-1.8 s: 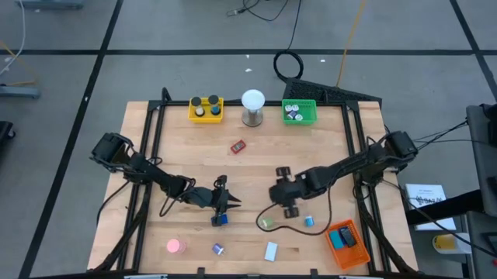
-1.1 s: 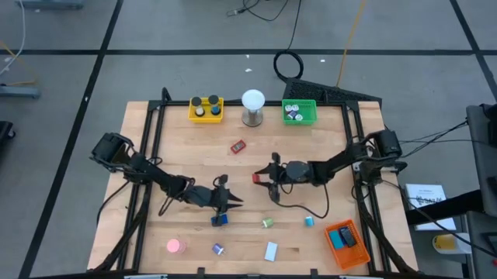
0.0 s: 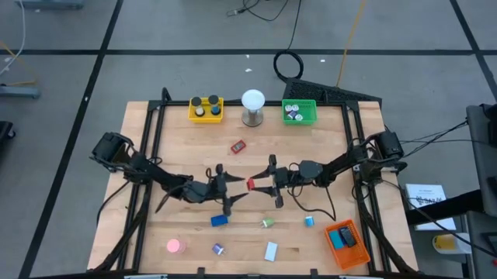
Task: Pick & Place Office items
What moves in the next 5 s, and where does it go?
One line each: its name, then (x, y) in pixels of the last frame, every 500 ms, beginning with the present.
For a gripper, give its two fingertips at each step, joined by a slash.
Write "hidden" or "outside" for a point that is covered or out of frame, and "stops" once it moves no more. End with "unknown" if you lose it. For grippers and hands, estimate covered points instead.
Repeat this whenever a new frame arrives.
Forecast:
robot's left gripper: (245, 180)/(248, 194) (252, 177)/(255, 192) (246, 184)/(248, 192) (240, 184)/(241, 191) (245, 183)/(247, 193) (237, 186)/(237, 194) (225, 179)/(225, 180) stops
robot's right gripper: (252, 188)/(251, 179) (252, 187)/(251, 178) (252, 187)/(252, 176) (263, 178)/(265, 169) (264, 177)/(265, 170) (271, 174)/(272, 169) (274, 169)/(274, 169) (260, 179)/(260, 175) (250, 189)/(251, 178) (249, 193)/(249, 182) (250, 191)/(250, 183)

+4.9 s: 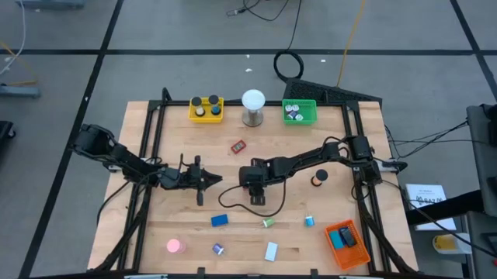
red eraser: hidden hidden (302, 209) hidden hidden hidden hidden hidden hidden hidden (336, 239)
robot's left gripper: (222, 178)/(222, 180) (222, 178)/(222, 180) (222, 178)/(222, 180) (222, 178)/(222, 180) (222, 178)/(222, 180) (222, 178)/(222, 180) (222, 178)/(223, 180) (223, 178)/(223, 179) (230, 182)/(230, 184) (232, 187)/(232, 188) (231, 203)/(231, 205)
robot's right gripper: (249, 190)/(249, 182) (251, 190)/(252, 184) (284, 200)/(287, 193) (324, 235)/(329, 230) (338, 238)/(344, 234) (339, 239)/(345, 235) (337, 240)/(344, 235) (337, 245)/(341, 241) (319, 224)/(319, 224) (283, 214)/(283, 214) (272, 213)/(272, 213)

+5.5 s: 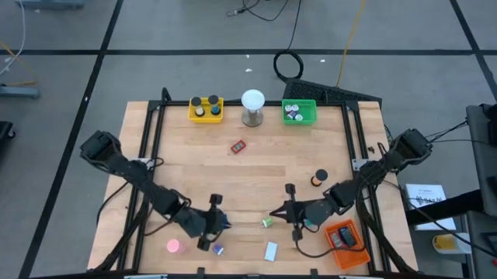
purple thread spool: (218, 249) (218, 249) (218, 249) (218, 249) (218, 249) (218, 249) (220, 246) (230, 230) (248, 194) (250, 178) (248, 169)
robot's left gripper: (231, 225)/(231, 227) (223, 233)/(223, 235) (218, 238)/(217, 241) (221, 244)/(217, 257) (223, 246)/(218, 261) (224, 245)/(218, 260) (221, 245)/(218, 253) (233, 225)/(232, 231) (247, 187)/(248, 193) (249, 175)/(250, 180) (246, 165)/(248, 171)
robot's right gripper: (270, 214)/(270, 214) (264, 210)/(264, 210) (263, 207)/(263, 206) (263, 207)/(263, 206) (266, 206)/(266, 206) (265, 205)/(265, 205) (265, 205)/(265, 205) (265, 204)/(265, 204) (264, 192)/(264, 192) (263, 177)/(264, 175) (258, 168)/(263, 163)

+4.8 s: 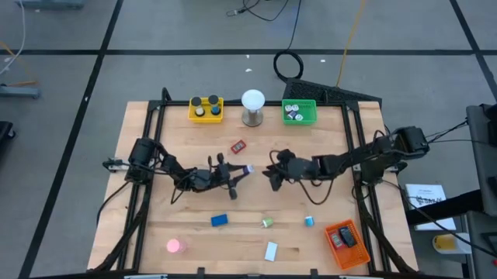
purple thread spool: (248, 169) (248, 169) hidden hidden hidden hidden hidden (283, 164) hidden (307, 162) hidden
robot's left gripper: (247, 167)/(249, 172) (247, 166)/(250, 172) (249, 168)/(251, 174) (242, 165)/(246, 176) (235, 167)/(237, 173) stops
robot's right gripper: (262, 171)/(266, 167) (251, 169)/(257, 164) (245, 172)/(248, 169) (258, 171)/(261, 167) (277, 165)/(281, 161) (278, 168)/(283, 160) (279, 160)/(285, 151) (288, 155)/(289, 153) (278, 164)/(283, 158) (280, 169)/(285, 163) (296, 162)/(303, 154)

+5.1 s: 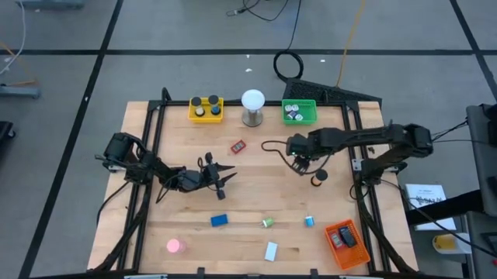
robot's right gripper: (300, 160)/(307, 151) (306, 166)/(309, 156) (305, 163)/(307, 156) (304, 163)/(307, 155) (304, 163)/(306, 155) (305, 164)/(307, 157) (299, 140)/(304, 136) (303, 112)/(308, 111) (304, 116)/(310, 115) stops

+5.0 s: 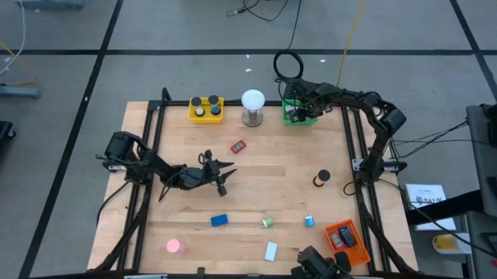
blue eraser: (219, 220) (219, 220) (219, 220) (219, 220) (219, 220) (221, 220) (221, 224) (220, 226) (219, 223) (229, 220) (238, 195)
robot's left gripper: (235, 163)/(237, 169) (234, 163)/(237, 169) (231, 180)/(231, 180) (223, 202)/(223, 202) (218, 217)/(219, 227) (219, 216)/(221, 230) (220, 220)/(222, 229) (221, 214)/(223, 231) (217, 214)/(218, 225) (229, 215)/(229, 223) (239, 193)/(237, 202)
robot's right gripper: (302, 119)/(310, 117) (300, 113)/(303, 111) (283, 134)/(283, 133) (278, 144)/(278, 144) (274, 148)/(274, 148) (273, 147)/(273, 147) (272, 147)/(273, 147) (272, 147)/(273, 147) (272, 147)/(272, 147) (272, 149)/(272, 149) (264, 149)/(264, 149)

